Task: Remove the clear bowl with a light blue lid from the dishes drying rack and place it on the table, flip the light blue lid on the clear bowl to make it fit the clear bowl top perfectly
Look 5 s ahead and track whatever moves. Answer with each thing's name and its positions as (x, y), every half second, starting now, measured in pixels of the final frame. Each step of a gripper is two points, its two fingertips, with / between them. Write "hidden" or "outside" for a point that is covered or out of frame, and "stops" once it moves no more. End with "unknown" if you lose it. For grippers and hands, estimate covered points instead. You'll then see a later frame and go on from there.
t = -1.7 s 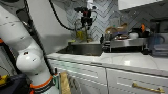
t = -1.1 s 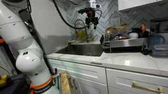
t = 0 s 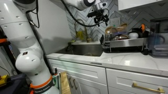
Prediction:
clear plastic bowl: (119, 33) (119, 33) (119, 33) (119, 33) (119, 33) (119, 32) (119, 31) (118, 31) (117, 32) (118, 37) (120, 44)
light blue lid: (120, 35) (120, 35) (120, 35) (120, 35) (120, 35) (120, 33) (119, 32) (118, 31) (117, 31) (118, 34) (120, 41)
gripper: (107, 26)/(100, 27) (111, 27)/(104, 27) (113, 29)/(106, 28) (114, 30)/(108, 29) (113, 31)/(110, 31) (112, 30)/(111, 30) (114, 29)/(113, 29) (114, 28)/(113, 28) (110, 31)/(109, 31) (106, 36)/(105, 36) (107, 44)/(106, 44)

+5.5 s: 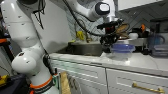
clear plastic bowl: (122, 51) (122, 54) (122, 57) (122, 57) (122, 57) (122, 57) (122, 57) (122, 57) (122, 57) (123, 57) (124, 56)
light blue lid: (123, 48) (122, 51) (121, 55) (121, 55) (121, 55) (121, 55) (121, 55) (121, 55) (121, 55) (121, 55) (124, 52)
gripper: (112, 48)/(111, 48) (114, 51)/(112, 51) (115, 52)/(111, 51) (119, 47)/(108, 47) (120, 42)/(109, 43) (126, 44)/(116, 44) (125, 47)/(118, 45) (119, 51)/(117, 46) (120, 53)/(121, 47) (122, 55)/(122, 52) (126, 50)/(126, 49)

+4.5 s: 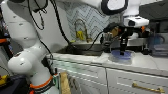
clear plastic bowl: (123, 57) (124, 56) (124, 56) stops
light blue lid: (122, 55) (124, 52) (124, 46) (123, 43) (122, 41) (120, 40) (123, 39) (126, 41) (126, 42) (124, 43) (125, 44)
gripper: (122, 55)/(122, 52) (127, 49)/(127, 48) (126, 41)/(126, 41) (124, 36)/(124, 36) (123, 33)/(123, 33) (120, 33)/(119, 33) (121, 32)/(120, 32) (124, 33)/(123, 34) (121, 35)/(120, 36) (119, 36)/(118, 37) (120, 38)/(119, 39)

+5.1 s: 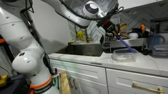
clear plastic bowl: (126, 55) (129, 55) (131, 55) (133, 56) (133, 56) (132, 56) stops
light blue lid: (126, 44) (129, 46) (130, 45) (132, 42) (134, 45) (135, 47) (135, 48) (135, 47) (135, 44) (134, 42) (132, 43)
gripper: (120, 38)/(119, 39) (123, 39)/(122, 40) (125, 40)/(124, 41) (127, 36)/(126, 37) (129, 38)/(128, 39) (129, 40)/(128, 41) (129, 42)/(128, 42) (129, 42)/(128, 43) (130, 40)/(129, 41) (126, 37)/(125, 38) (125, 38)/(125, 39)

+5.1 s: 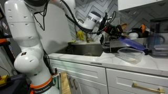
light blue lid: (132, 44) (131, 47) (131, 48) (132, 49) (132, 49) (132, 50) (133, 49) (133, 49) (134, 47) (134, 46) (134, 45)
gripper: (125, 38)/(125, 39) (125, 41)/(124, 42) (125, 43)/(124, 44) (125, 43)/(125, 44) (125, 44)/(125, 45) (126, 44)/(125, 45) (126, 45)/(126, 46) (126, 43)/(126, 44) (125, 41)/(124, 42) (125, 40)/(124, 41) (127, 39)/(126, 40)

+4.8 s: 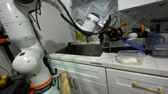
light blue lid: (134, 45) (134, 46) (134, 46) (134, 47) (133, 48) (133, 49) (132, 50) (132, 52) (132, 53) stops
gripper: (126, 40)/(126, 41) (125, 40)/(125, 41) (125, 42)/(125, 43) (126, 41)/(125, 42) (125, 42)/(125, 43) (124, 44)/(124, 45) (125, 44)/(123, 46) (126, 40)/(120, 48) (125, 40)/(117, 49) (123, 41)/(114, 48) (122, 40)/(112, 44)

